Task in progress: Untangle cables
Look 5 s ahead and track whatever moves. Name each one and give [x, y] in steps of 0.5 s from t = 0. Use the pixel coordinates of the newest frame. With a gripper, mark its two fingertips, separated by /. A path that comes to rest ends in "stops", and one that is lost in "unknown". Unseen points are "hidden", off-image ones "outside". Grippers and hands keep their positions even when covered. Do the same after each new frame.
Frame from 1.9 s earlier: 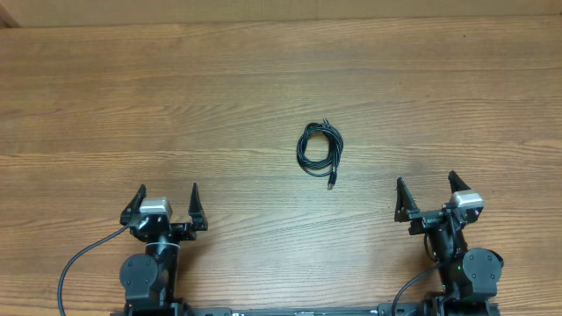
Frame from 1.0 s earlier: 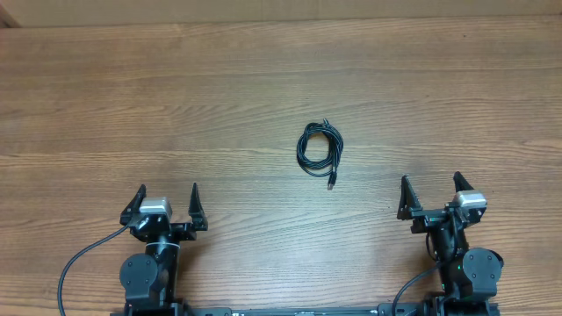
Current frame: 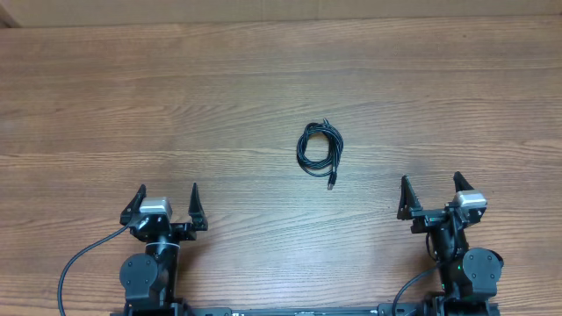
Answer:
coiled black cable bundle: [321, 149] [321, 149] [321, 149] [321, 149] [321, 149] [321, 149] [321, 149] [321, 149] [317, 152] [300, 165] [284, 177]
robot's left gripper: [147, 187]/[194, 185] [146, 187]/[193, 184] [150, 185]/[196, 183] [158, 147]/[205, 148] [248, 138]/[288, 160] [281, 131]/[316, 155] [289, 131]/[315, 143] [294, 133]/[311, 139] [301, 145]/[302, 146] [268, 149]/[270, 149] [250, 172]/[291, 171]

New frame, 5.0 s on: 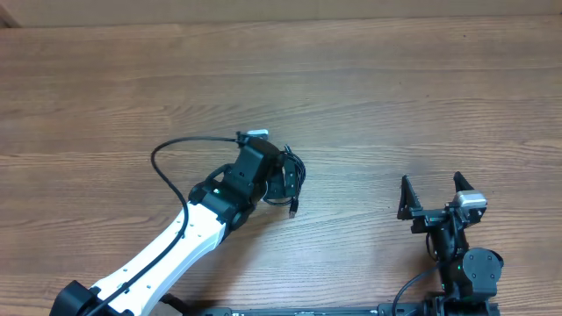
coiled black cable bundle: [284, 177] [284, 177] [284, 177] [294, 174] [304, 170] [306, 170] [302, 173] [301, 184] stops
robot's left gripper: [250, 172]/[291, 171] [266, 161]/[286, 174] [246, 156]/[270, 163] [265, 170]/[266, 170] [271, 187]/[291, 166] [266, 172]/[287, 167] [277, 169]/[277, 168] [275, 148]/[275, 148] [270, 168]/[283, 168] [282, 170]/[289, 171] [274, 169]/[279, 169]

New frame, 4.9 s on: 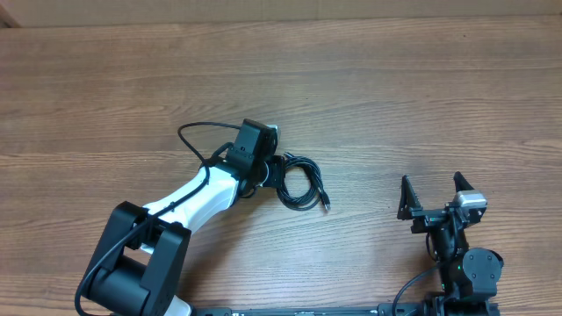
coiled black cable bundle: [299, 182] [295, 182] [290, 182] [288, 201] [287, 205] [287, 205] [287, 205] [287, 205] [285, 191] [283, 173] [282, 160]
robot's left gripper: [276, 170]/[281, 170] [268, 173]/[273, 174] [263, 178]/[269, 178] [270, 176]/[284, 176] [274, 177]/[308, 178] [293, 197]/[316, 183] [278, 192]/[300, 173] [256, 181]/[283, 183] [261, 187]/[280, 194] [261, 175]/[262, 175] [248, 150]/[250, 150]

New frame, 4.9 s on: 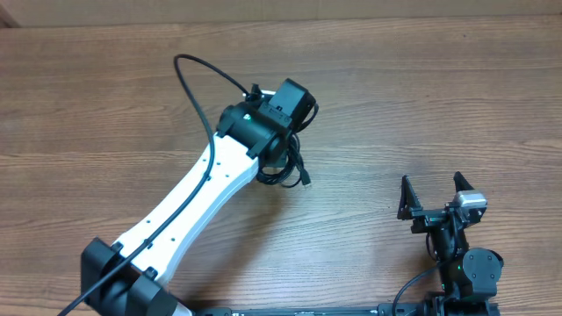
coiled black cable bundle: [281, 159] [285, 165] [289, 171] [290, 177] [274, 184] [275, 184] [274, 184] [274, 184] [274, 184] [277, 181] [279, 184]
robot's left gripper: [251, 148]/[252, 148] [248, 154]/[249, 155] [266, 154]/[267, 154] [274, 158]/[277, 161] [241, 146]/[277, 170] [250, 187]/[275, 178] [251, 188]/[267, 181] [251, 188]/[263, 182] [248, 194]/[267, 185] [258, 191]/[276, 182] [257, 191]/[279, 182]
robot's right gripper: [407, 177]/[454, 174] [407, 177]/[454, 174] [407, 177]/[454, 174] [400, 179]/[432, 177] [395, 181]/[416, 181] [385, 188]/[405, 184] [384, 189]/[403, 184] [383, 189]/[403, 184] [378, 195]/[393, 189] [376, 197]/[390, 191] [374, 200]/[387, 193]

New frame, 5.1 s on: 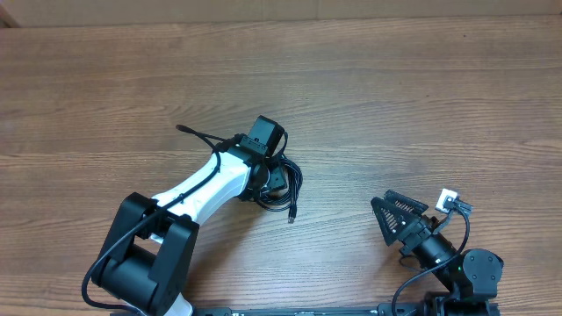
coiled black cable bundle: [279, 184] [279, 184] [284, 182] [283, 145] [286, 138] [299, 148] [311, 158] [313, 160] [311, 160] [311, 160] [312, 166]
robot's left gripper: [256, 189]/[278, 182] [256, 185]/[273, 182] [267, 185]/[268, 185] [262, 135]/[263, 135] [258, 138]/[259, 138] [283, 147]/[284, 147] [289, 152]/[290, 152] [265, 139]/[266, 139] [269, 142]/[270, 142] [280, 149]/[281, 149] [280, 151]/[281, 151]
robot's right gripper: [374, 200]/[387, 193] [373, 201]/[386, 193] [366, 210]/[380, 197] [363, 208]/[383, 203] [356, 213]/[367, 192] [344, 188]/[358, 181] [312, 182]/[316, 183] [309, 184]/[310, 184] [304, 186]/[315, 180] [314, 177]/[314, 177] [307, 190]/[307, 190]

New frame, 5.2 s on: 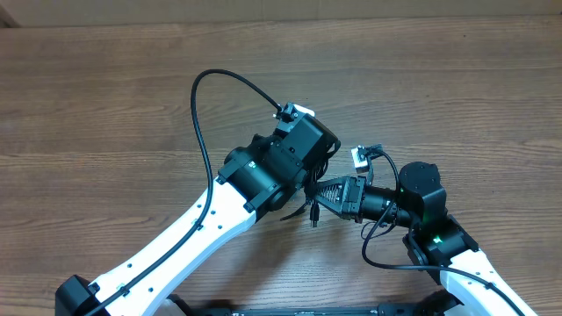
coiled black cable bundle: [312, 169] [311, 169] [317, 165] [326, 160] [320, 146] [310, 139] [312, 145] [314, 147] stops
robot's left gripper: [275, 148]/[276, 148] [274, 146]/[275, 146] [295, 154]/[296, 154] [333, 163]/[334, 164] [313, 148]/[313, 148] [284, 133]/[285, 133] [295, 146]/[295, 146] [301, 142]/[301, 142] [303, 156]/[303, 156] [318, 163]/[318, 163] [299, 144]/[299, 145]
robot's right gripper: [307, 192]/[307, 192] [309, 181]/[309, 181] [322, 158]/[323, 158] [329, 144]/[329, 144] [320, 140]/[332, 151] [323, 140]/[338, 151] [318, 167]/[335, 170] [316, 178]/[316, 178] [314, 165]/[314, 165] [310, 155]/[324, 156] [316, 163]/[338, 166]

